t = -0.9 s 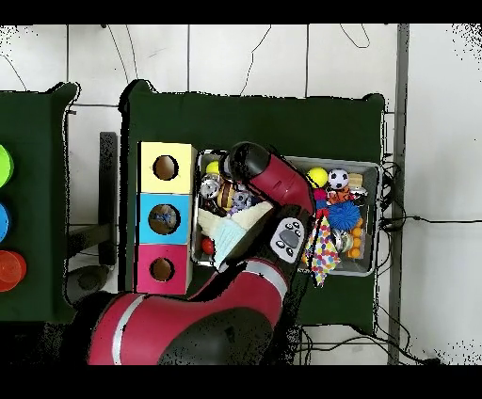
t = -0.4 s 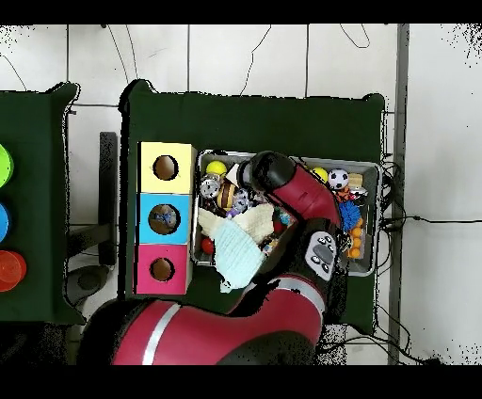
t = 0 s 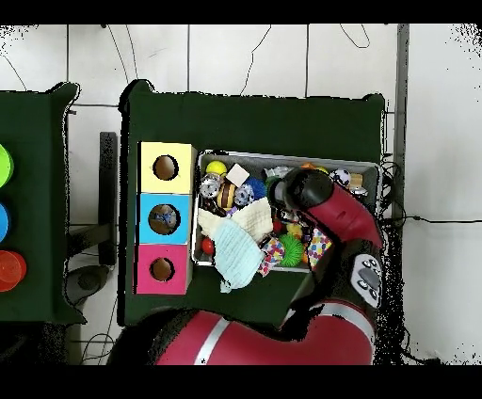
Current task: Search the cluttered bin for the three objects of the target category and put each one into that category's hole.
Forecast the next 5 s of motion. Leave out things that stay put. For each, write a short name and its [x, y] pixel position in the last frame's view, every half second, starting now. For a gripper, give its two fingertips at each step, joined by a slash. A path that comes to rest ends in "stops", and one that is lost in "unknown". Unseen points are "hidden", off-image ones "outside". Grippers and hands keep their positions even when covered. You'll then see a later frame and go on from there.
cream knitted cloth: [240, 220] [240, 220] [238, 220] [237, 221] [235, 224] [233, 225] [233, 226] [233, 226] [233, 224] [233, 212] [230, 205]
silver patterned ball: [244, 195] [244, 194] [244, 194] [244, 194] [243, 195] [243, 196] [242, 195] [242, 195] [242, 194] [240, 183] [234, 168]
orange toy block: [304, 174] [290, 186] [288, 184] [290, 180] [289, 180] [289, 180] [288, 180] [288, 180] [288, 180] [293, 179] [295, 178]
gripper: [289, 199]/[286, 213] [296, 221]/[293, 235] [293, 218]/[289, 231] [287, 207]/[284, 221] [270, 206]/[267, 221] [266, 210]/[264, 224] [261, 204]/[259, 217] [260, 202]/[258, 215] [259, 199]/[257, 212] [258, 184]/[250, 195] [248, 179]/[239, 187]

